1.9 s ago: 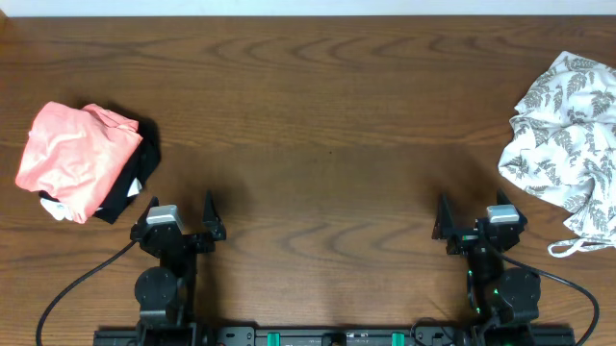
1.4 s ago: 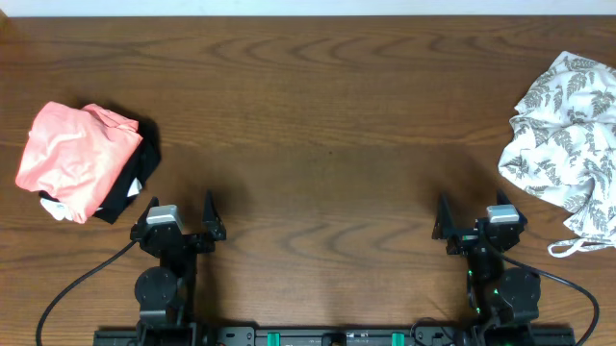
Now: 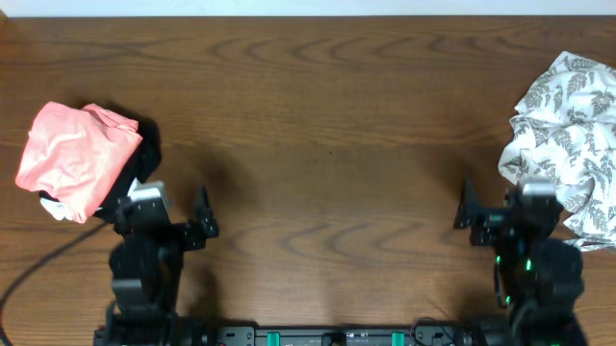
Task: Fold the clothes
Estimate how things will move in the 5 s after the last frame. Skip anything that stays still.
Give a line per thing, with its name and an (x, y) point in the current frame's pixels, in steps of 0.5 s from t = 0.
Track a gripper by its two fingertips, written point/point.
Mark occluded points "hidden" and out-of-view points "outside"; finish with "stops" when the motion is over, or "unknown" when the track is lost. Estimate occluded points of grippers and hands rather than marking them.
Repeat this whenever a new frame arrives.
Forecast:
white fern-print dress: (572, 144) (572, 144) (572, 144) (572, 144) (572, 144) (564, 140) (526, 134) (498, 142) (470, 149) stops
robot's left gripper: (150, 194)/(203, 186) (164, 188)/(215, 181) (166, 188)/(217, 181) (166, 188)/(217, 181) (166, 188)/(217, 181) (166, 188)/(217, 181) (166, 187)/(217, 181) (166, 187)/(217, 181) (167, 188)/(217, 181) (170, 187)/(220, 181) (178, 188)/(227, 183)
robot's right gripper: (464, 178)/(524, 179) (457, 159)/(514, 159) (580, 178)/outside (587, 191)/outside (590, 204)/(593, 206) (601, 153)/(601, 153) (425, 80)/(425, 80) (290, 121)/(290, 121) (263, 106)/(286, 92) (353, 127)/(390, 120) (335, 177)/(346, 167)

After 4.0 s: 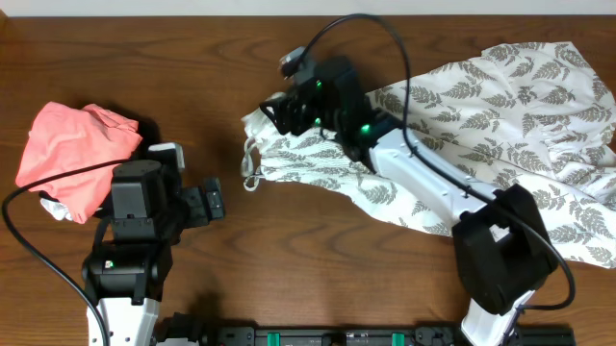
robot's left gripper: (167, 188)/(217, 181) (170, 187)/(220, 181) (178, 188)/(227, 183) (179, 189)/(227, 183) (192, 188)/(238, 183) (225, 194)/(265, 188) (260, 181)/(296, 182) (268, 166)/(289, 167) (270, 160)/(271, 160) (217, 136)/(218, 136) (263, 188)/(266, 188)
robot's right gripper: (263, 106)/(286, 92) (353, 127)/(390, 120) (335, 177)/(346, 167) (328, 182)/(341, 167) (378, 155)/(401, 148) (383, 160)/(408, 155) (382, 163)/(408, 158) (382, 164)/(406, 159) (383, 165)/(405, 161) (384, 152)/(411, 147) (386, 149)/(413, 144)

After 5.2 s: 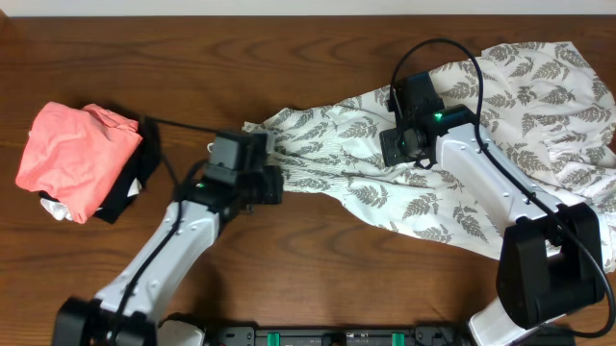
white fern-print dress: (469, 153) (469, 153) (469, 153) (456, 157) (441, 161) (414, 167) (412, 167) (414, 156) (419, 143) (421, 145) (420, 152)
robot's left gripper: (281, 179)/(283, 179) (290, 186)/(292, 186) (284, 177)/(286, 177) (275, 209)/(276, 209) (224, 204)/(225, 204) (196, 202)/(197, 202) (196, 203)/(196, 203) (195, 203)/(196, 203) (195, 203)/(196, 203) (195, 204)/(196, 203) (189, 196)/(194, 193)
robot's right gripper: (386, 151)/(414, 146) (387, 153)/(414, 147) (387, 153)/(414, 148) (387, 156)/(416, 150) (386, 156)/(417, 150) (437, 139)/(475, 143) (485, 154)/(485, 154) (478, 135)/(480, 135) (479, 91)/(498, 96) (498, 112)/(538, 128) (518, 123)/(562, 143)

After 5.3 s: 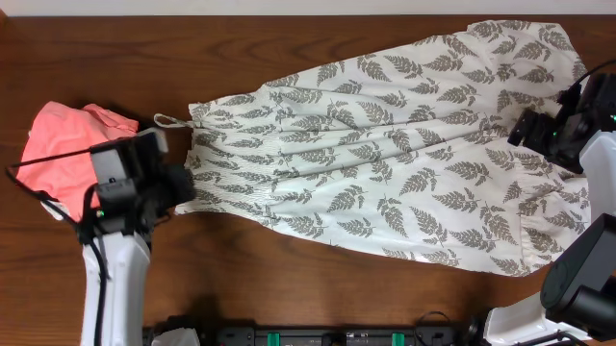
white fern-print dress: (420, 152) (420, 152) (417, 152) (405, 154) (395, 156) (395, 156) (395, 156) (394, 150) (392, 141) stops
robot's left gripper: (186, 173)/(191, 171) (251, 170)/(252, 170) (244, 182)/(245, 182) (215, 182)/(216, 182) (206, 183)/(207, 183) stops
robot's right gripper: (512, 133)/(555, 153) (505, 135)/(546, 155) (499, 137)/(540, 156) (488, 145)/(527, 166) (475, 181)/(514, 207) (489, 174)/(515, 188) (490, 175)/(503, 183) (499, 139)/(511, 145) (501, 116)/(520, 125) (531, 139)/(566, 170) (556, 205)/(574, 250)

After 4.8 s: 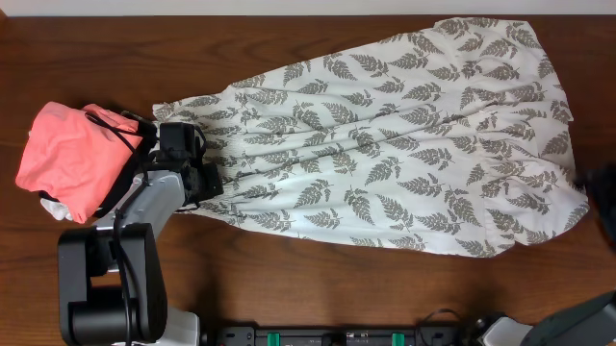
white fern-print dress: (392, 143) (392, 143) (391, 142) (381, 138) stops
robot's right gripper: (575, 186)/(601, 231) (534, 214)/(544, 243) (544, 210)/(544, 210) (468, 163)/(481, 168) (495, 182)/(512, 191) (494, 205)/(501, 212) (473, 201)/(481, 210) (478, 192)/(486, 202) (478, 190)/(484, 198) (479, 191)/(479, 191) (489, 183)/(489, 183)

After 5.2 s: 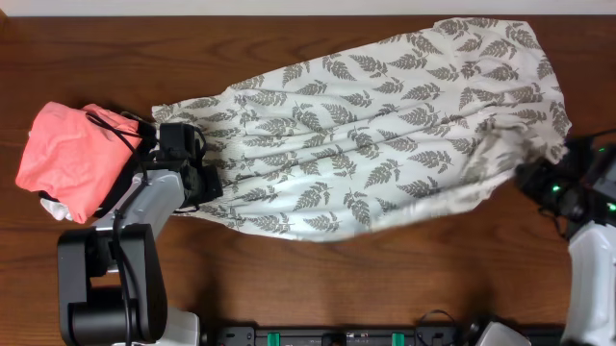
white fern-print dress: (380, 133) (383, 136) (389, 142) (393, 146) (393, 146) (393, 147) (394, 145) (396, 146) (396, 145) (393, 142) (391, 138)
robot's left gripper: (205, 191)/(207, 190) (205, 191)/(207, 190) (205, 191)/(207, 190) (205, 191)/(207, 190) (205, 191)/(207, 190) (202, 192)/(217, 188) stops
robot's right gripper: (519, 166)/(519, 166) (524, 204)/(524, 204) (538, 195)/(557, 212) (550, 209)/(566, 226) (543, 218)/(545, 220) (545, 232)/(546, 234) (569, 240)/(569, 240) (580, 221)/(584, 227) (550, 116)/(558, 119) (495, 148)/(503, 151) (486, 117)/(506, 121)

